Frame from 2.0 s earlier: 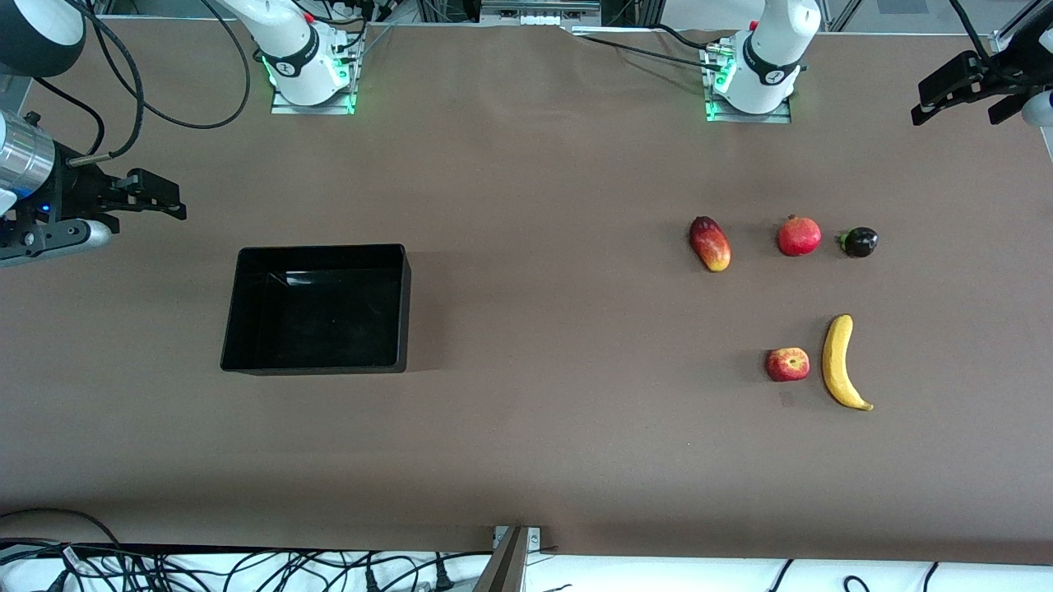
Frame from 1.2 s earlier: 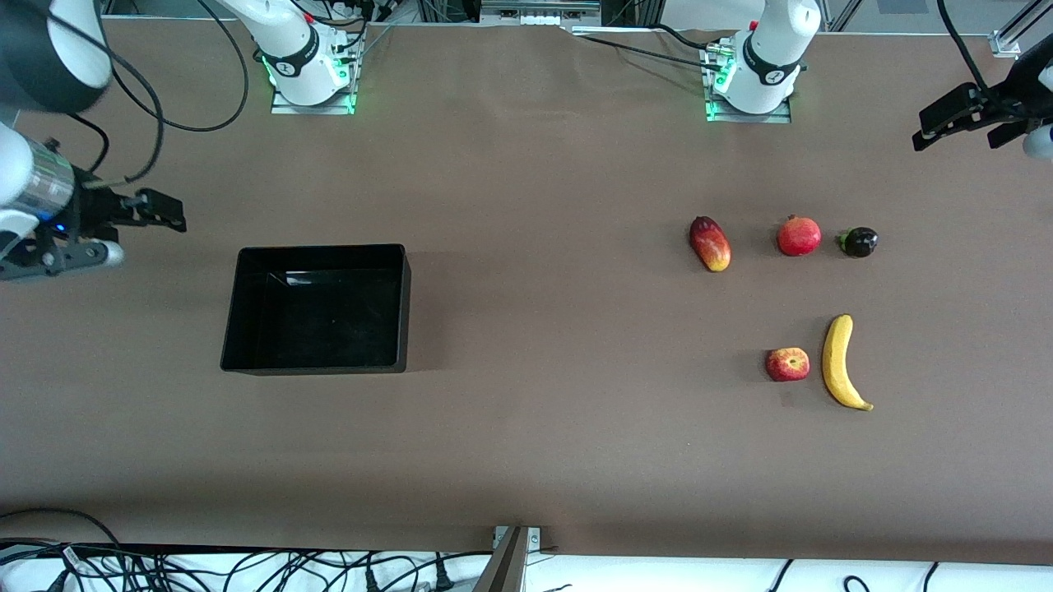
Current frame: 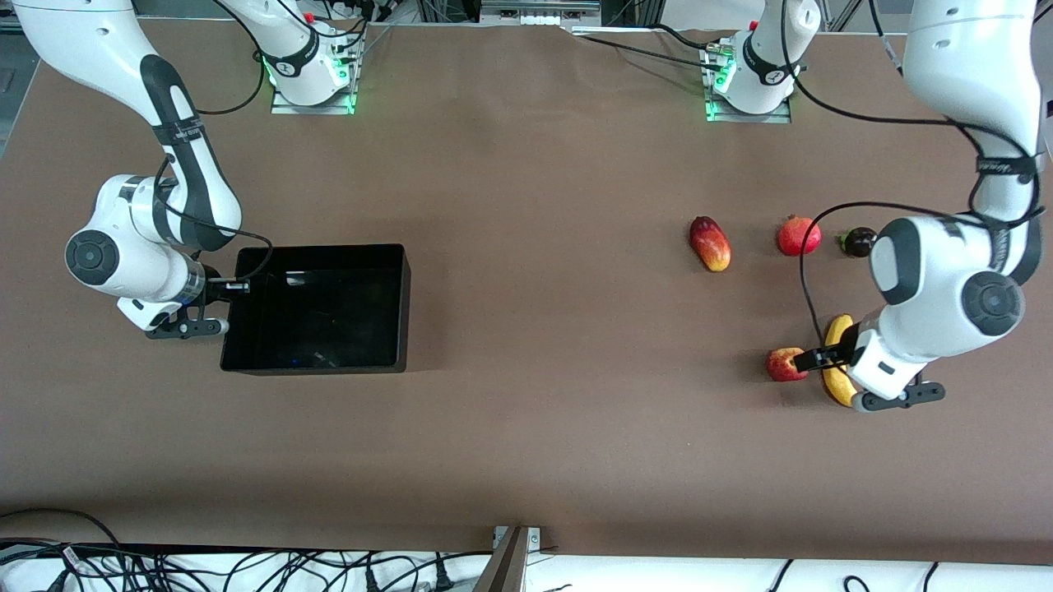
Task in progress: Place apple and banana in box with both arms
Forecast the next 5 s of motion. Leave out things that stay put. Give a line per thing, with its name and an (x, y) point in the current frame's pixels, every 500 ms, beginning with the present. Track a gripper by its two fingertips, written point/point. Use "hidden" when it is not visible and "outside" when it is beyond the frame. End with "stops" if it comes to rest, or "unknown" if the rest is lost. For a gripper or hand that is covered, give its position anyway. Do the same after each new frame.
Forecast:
black box: (318, 309) (319, 317) (435, 305) (532, 299) (594, 296) stops
red-yellow apple: (788, 363) (788, 363) (788, 363) (788, 363) (788, 363) hidden hidden hidden hidden hidden (581, 270)
robot's left gripper: (799, 367)/(846, 359) (768, 383)/(810, 374) (771, 385)/(812, 375) (763, 375)/(799, 367) (758, 357)/(788, 351) (693, 312)/(722, 300) (612, 280)/(640, 266) (568, 283)/(593, 270) (562, 285)/(595, 269) (617, 304)/(659, 280) (773, 338)/(822, 328)
robot's right gripper: (225, 297)/(248, 295) (241, 305)/(244, 305) (344, 303)/(346, 303) (470, 276)/(473, 276) (512, 282)/(514, 281) (500, 291)/(527, 291) (344, 291)/(396, 296) (206, 224)/(262, 226) (130, 199)/(189, 197) (125, 199)/(186, 196) (115, 199)/(178, 197)

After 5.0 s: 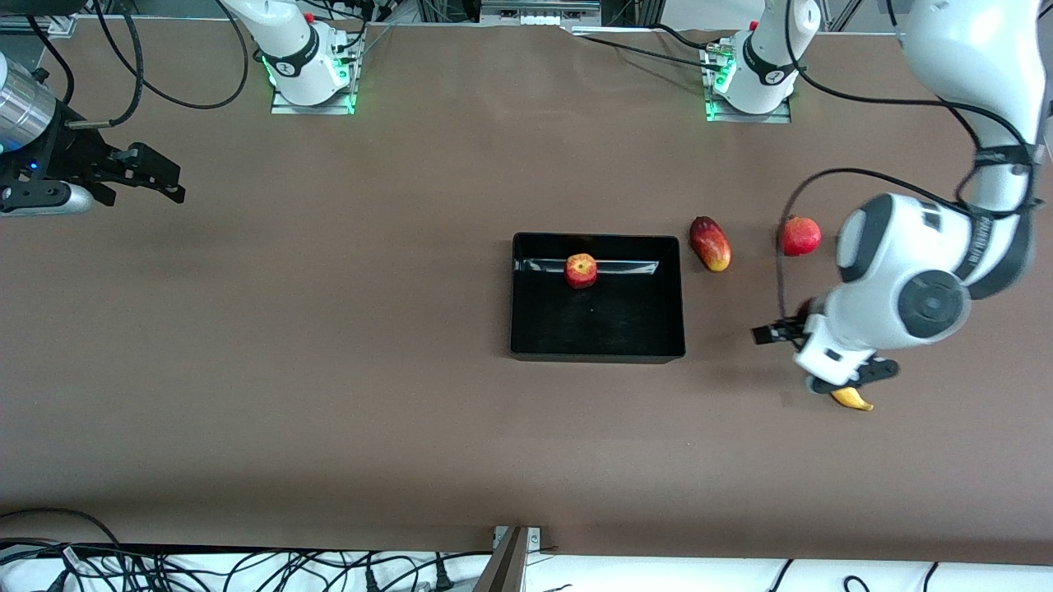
yellow banana: (842, 363) (842, 363) (842, 363) (844, 363) (781, 329) (681, 291) (646, 299) (632, 309) stops
robot's left gripper: (760, 335)/(810, 323) (824, 362)/(873, 364) (811, 366)/(852, 373) (822, 364)/(839, 367) (757, 337)/(774, 338) (662, 305)/(679, 304) (620, 307)/(637, 305) (614, 319)/(629, 317) (609, 326)/(629, 322) (625, 322)/(668, 309) (759, 277)/(815, 262)

